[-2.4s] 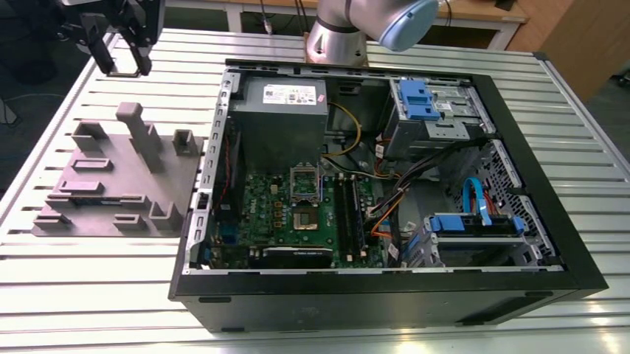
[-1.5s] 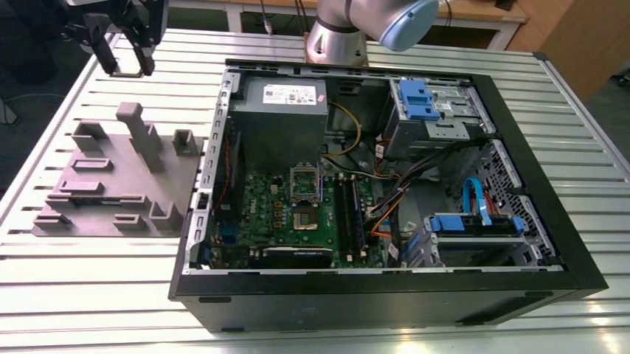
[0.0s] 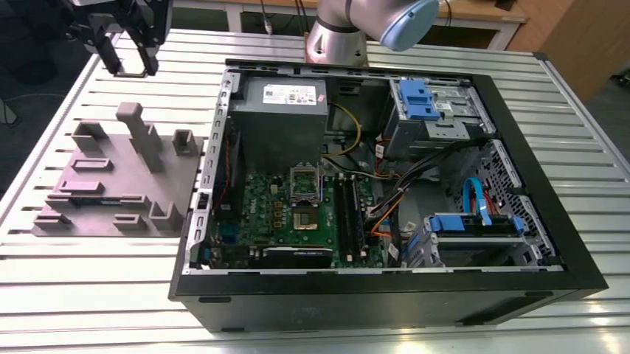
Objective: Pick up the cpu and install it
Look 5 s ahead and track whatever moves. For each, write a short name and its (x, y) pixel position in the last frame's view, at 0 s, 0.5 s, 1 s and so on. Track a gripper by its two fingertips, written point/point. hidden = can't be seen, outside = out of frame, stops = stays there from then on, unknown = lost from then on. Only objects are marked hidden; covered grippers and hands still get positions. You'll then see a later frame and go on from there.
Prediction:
silver CPU chip: (131, 69) (132, 69) (134, 69) (137, 69) (139, 69) (142, 69) (144, 69) (147, 70) (149, 70) (152, 70) (155, 70)
gripper: (150, 72)/(117, 71) (151, 72)/(117, 71) (152, 72)/(119, 71) (154, 72)/(121, 71) (157, 73)/(124, 71) (159, 73)/(126, 72) (161, 73)/(129, 72) (164, 73)/(131, 72) (167, 73)/(134, 72) (170, 73)/(137, 72) (173, 73)/(140, 72)

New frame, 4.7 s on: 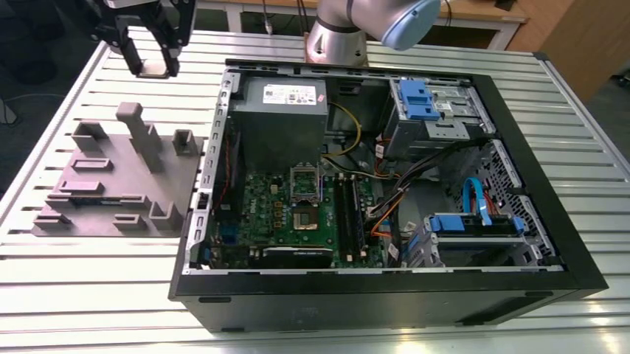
silver CPU chip: (154, 70) (156, 70) (158, 70) (160, 70) (162, 70) (164, 70) (166, 70) (168, 70) (169, 70) stops
gripper: (171, 73)/(138, 72) (174, 73)/(141, 72) (177, 73)/(144, 72) (179, 73)/(146, 72) (180, 73)/(148, 72) (182, 73)/(149, 72) (183, 74)/(151, 72) (185, 74)/(152, 72) (187, 74)/(154, 72) stops

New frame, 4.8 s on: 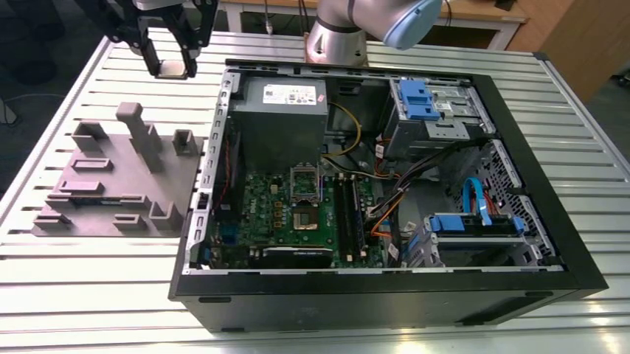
silver CPU chip: (172, 70) (174, 70) (176, 70) (178, 70) (180, 70) (181, 70) (183, 70) (185, 70) (187, 70) stops
gripper: (190, 74)/(157, 73) (192, 74)/(159, 73) (193, 74)/(161, 73) (195, 74)/(163, 73) (197, 74)/(165, 73) (199, 74)/(167, 73) (201, 74)/(169, 73) (203, 74)/(170, 73) (204, 74)/(172, 73) stops

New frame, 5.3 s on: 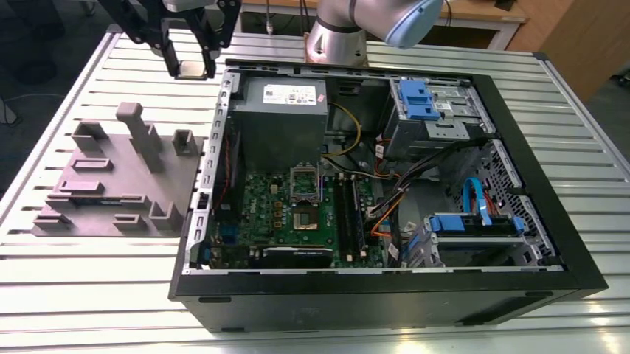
silver CPU chip: (192, 70) (194, 70) (196, 71) (199, 71) (203, 71) (208, 71) (213, 71) (215, 72) (216, 73) (219, 74) (222, 74)
gripper: (209, 74)/(177, 73) (211, 74)/(179, 73) (213, 75)/(181, 73) (216, 75)/(184, 73) (219, 75)/(187, 74) (224, 75)/(192, 74) (229, 75)/(197, 74) (232, 75)/(200, 74) (232, 77)/(200, 76) stops

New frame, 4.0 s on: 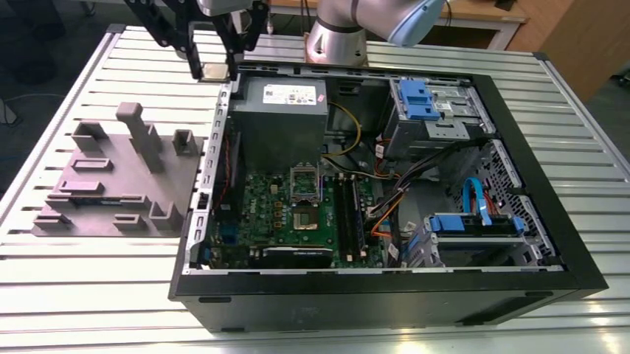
silver CPU chip: (216, 73) (219, 74) (222, 74) (226, 75) (229, 76) (233, 76) (236, 76) (239, 76) (242, 77) (245, 77) (248, 77)
gripper: (232, 77)/(200, 76) (231, 80)/(199, 79) (234, 80)/(202, 79) (240, 80)/(208, 79) (246, 80)/(214, 79) (250, 81)/(218, 79) (254, 81)/(222, 80) (256, 81)/(224, 80) (259, 81)/(228, 80) (262, 81)/(230, 80) (264, 81)/(233, 80)

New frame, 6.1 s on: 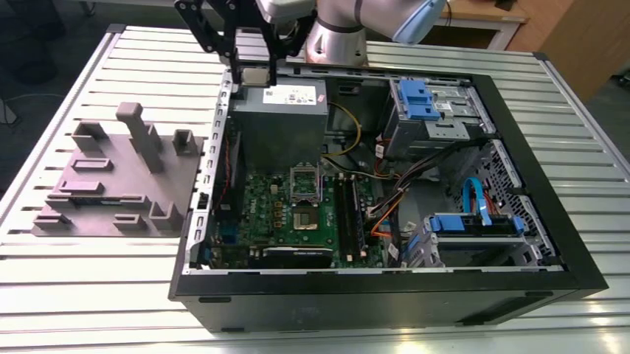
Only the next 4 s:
silver CPU chip: (255, 77) (258, 77) (260, 78) (263, 78) (265, 78) (268, 78) (270, 78) stops
gripper: (271, 81)/(240, 80) (274, 82)/(243, 80) (277, 82)/(245, 80) (279, 82)/(248, 81) (282, 82)/(250, 81) (284, 82)/(253, 81) (286, 82)/(255, 81) stops

